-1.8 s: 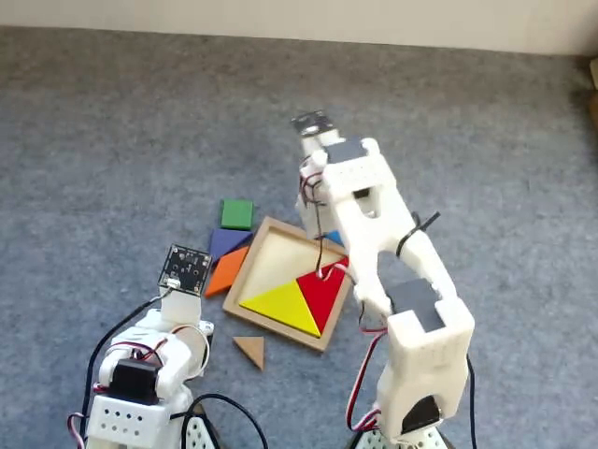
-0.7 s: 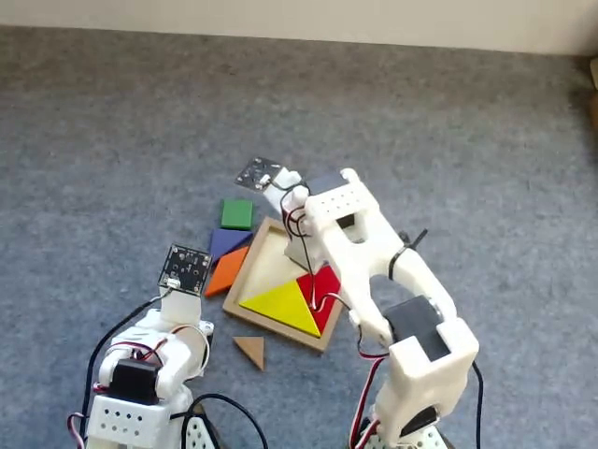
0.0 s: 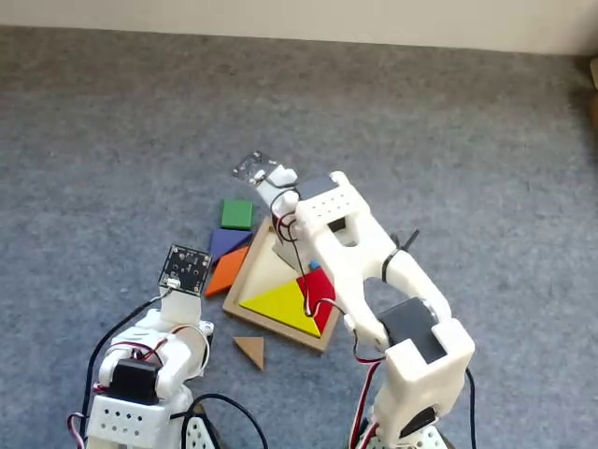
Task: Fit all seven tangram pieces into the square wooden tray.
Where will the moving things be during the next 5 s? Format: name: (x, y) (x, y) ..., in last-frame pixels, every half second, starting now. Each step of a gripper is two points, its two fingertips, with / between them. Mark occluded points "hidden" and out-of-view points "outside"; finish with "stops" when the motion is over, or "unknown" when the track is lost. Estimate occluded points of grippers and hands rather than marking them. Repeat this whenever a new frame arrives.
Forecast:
small blue triangle: (317, 258) (329, 254) stops
left gripper: (185, 327)/(196, 329) (185, 327)/(196, 329) (185, 327)/(196, 329) (185, 327)/(196, 329) (185, 327)/(196, 329) (185, 327)/(196, 329) (185, 327)/(196, 329) (185, 327)/(196, 329) (185, 327)/(196, 329) (174, 321)/(185, 323) (160, 313)/(172, 316)
right gripper: (301, 266)/(316, 255) (321, 257)/(333, 251) (340, 246)/(349, 240) (342, 229)/(351, 226) (357, 216)/(365, 215) (365, 215)/(372, 215) (375, 226)/(382, 226) (373, 287)/(383, 287) (388, 324)/(399, 324) (397, 330)/(407, 332) (402, 332)/(412, 334)

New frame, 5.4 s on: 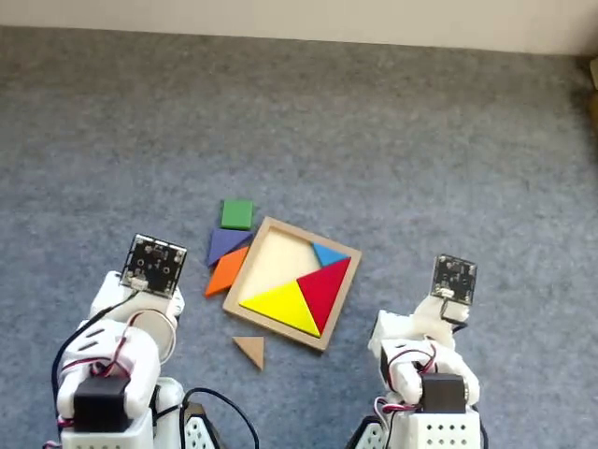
left gripper: (149, 307)/(161, 310) (170, 267)/(186, 271) (192, 242)/(219, 248) (216, 220)/(255, 230) (219, 213)/(257, 225) (219, 211)/(253, 223) (229, 209)/(259, 220) (224, 211)/(256, 222) (216, 210)/(254, 223) (220, 208)/(256, 223) (240, 217)/(271, 232)
right gripper: (406, 333)/(417, 336) (398, 330)/(408, 332) stops

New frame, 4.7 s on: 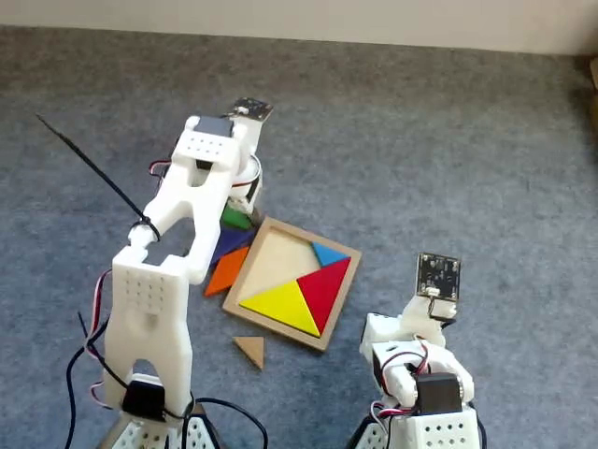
green square: (239, 213) hidden hidden (299, 260) (294, 262) (293, 263) (304, 262) stops
left gripper: (224, 207)/(256, 222) (251, 225)/(281, 239) (278, 242)/(306, 257) (285, 255)/(313, 270) (270, 251)/(294, 266) (271, 257)/(285, 268) (286, 264)/(297, 272) (284, 250)/(296, 257) (232, 245)/(248, 253) (210, 268)/(228, 277) (226, 313)/(247, 324)

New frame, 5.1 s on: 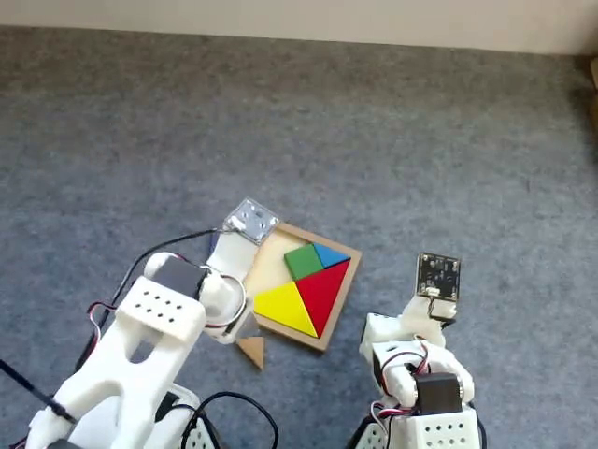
small tan triangle: (252, 349) (252, 349) (241, 345) hidden hidden hidden hidden (196, 311) (192, 310) (192, 308) (190, 298)
left gripper: (231, 323)/(251, 333) (236, 348)/(267, 364) (228, 343)/(255, 360) (214, 332)/(239, 345) (197, 320)/(224, 330) (186, 311)/(214, 318) (185, 307)/(213, 312) (183, 302)/(212, 305) (168, 304)/(204, 305) (164, 306)/(207, 309) (172, 292)/(207, 303)

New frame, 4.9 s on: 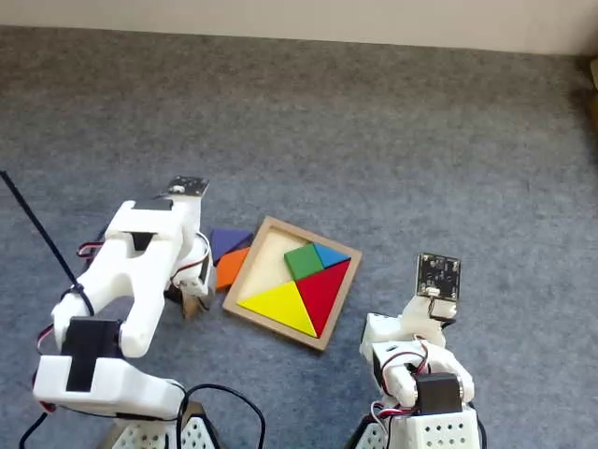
small tan triangle: (191, 302) (186, 281) (189, 282) (189, 283) (188, 284) (188, 284) (197, 280) hidden hidden hidden (275, 276)
purple triangle: (225, 243) (221, 231) (221, 231) (220, 230) (220, 230) (220, 230) (220, 230) hidden hidden hidden hidden
orange parallelogram: (226, 271) (229, 254) (229, 254) (228, 254) (228, 254) (228, 254) (228, 254) hidden hidden hidden hidden
left gripper: (173, 297)/(206, 308) (169, 272)/(214, 282) (175, 272)/(212, 283) (168, 272)/(206, 281) (168, 276)/(210, 288) (173, 277)/(206, 289) (185, 273)/(215, 285) (222, 271)/(250, 283) (245, 269)/(272, 280) (249, 266)/(275, 277) (252, 263)/(278, 273)

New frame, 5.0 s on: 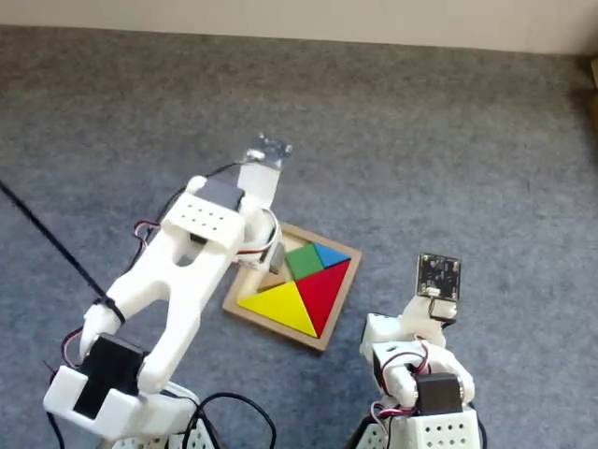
left gripper: (252, 263)/(278, 273) (259, 268)/(282, 279) (266, 274)/(286, 284) (273, 280)/(291, 290) (270, 277)/(290, 286) (254, 269)/(271, 278) (254, 268)/(270, 275) (263, 272)/(278, 281) (253, 270)/(266, 278) (263, 266)/(277, 274) (269, 264)/(284, 271)

